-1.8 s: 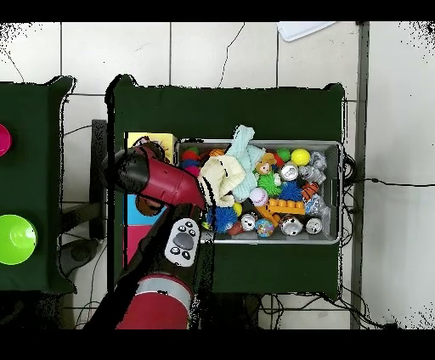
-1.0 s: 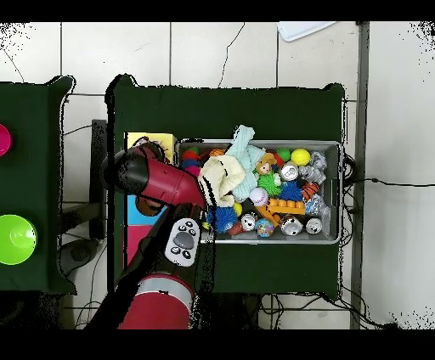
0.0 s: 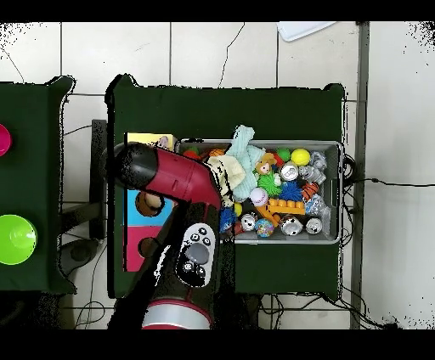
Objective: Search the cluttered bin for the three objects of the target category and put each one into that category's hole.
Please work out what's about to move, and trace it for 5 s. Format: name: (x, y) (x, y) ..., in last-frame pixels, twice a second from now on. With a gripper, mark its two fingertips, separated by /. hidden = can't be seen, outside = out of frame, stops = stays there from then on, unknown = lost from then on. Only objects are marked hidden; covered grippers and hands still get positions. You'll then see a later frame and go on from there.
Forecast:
small pinkish plush toy: (161, 149) (165, 149) (167, 148) (168, 148) (170, 148) (170, 148) hidden hidden hidden (162, 148) (163, 147)
gripper: (156, 161)/(156, 161) (157, 167)/(157, 167) (161, 167)/(164, 169) (160, 165)/(171, 174) (164, 168)/(174, 176) (167, 171)/(167, 171) (154, 165)/(154, 165) (144, 164)/(144, 164) (145, 163)/(145, 163) (154, 158)/(154, 158) (158, 157)/(158, 157)

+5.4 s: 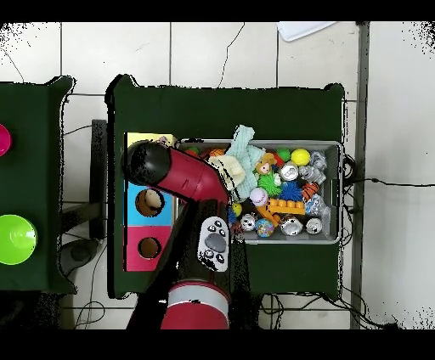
small pinkish plush toy: (160, 147) (154, 149) (149, 149) (149, 149) (148, 149) (148, 150) (148, 151) hidden hidden hidden hidden
gripper: (158, 157)/(158, 157) (158, 155)/(158, 155) (158, 148)/(158, 148) (157, 148)/(157, 148) (157, 148)/(158, 150) (155, 150)/(158, 153) (151, 151)/(156, 156) (149, 152)/(156, 158) (147, 152)/(155, 159) (143, 155)/(154, 165) (140, 167)/(152, 177)

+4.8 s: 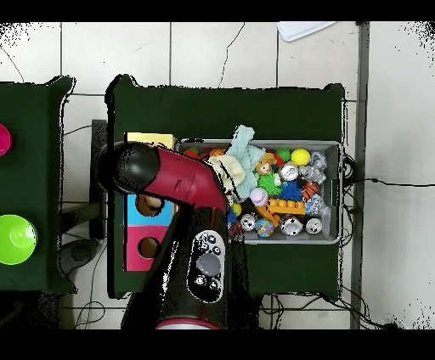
gripper: (141, 163)/(152, 172) (148, 175)/(148, 175) (151, 174)/(151, 174) (153, 175)/(153, 175) (156, 173)/(156, 173) (158, 170)/(158, 170) (161, 168)/(161, 168) (161, 164)/(161, 164) (158, 162)/(158, 162) (152, 167)/(152, 167) (153, 169)/(153, 169)

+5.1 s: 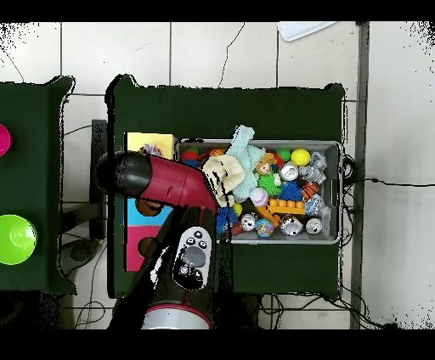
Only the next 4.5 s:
gripper: (153, 168)/(153, 168) (152, 166)/(152, 166) (145, 158)/(145, 158) (149, 162)/(149, 162) (159, 157)/(159, 157) (159, 155)/(159, 155) (160, 156)/(160, 156) (154, 162)/(154, 162) (152, 157)/(152, 157) (159, 155)/(159, 155)

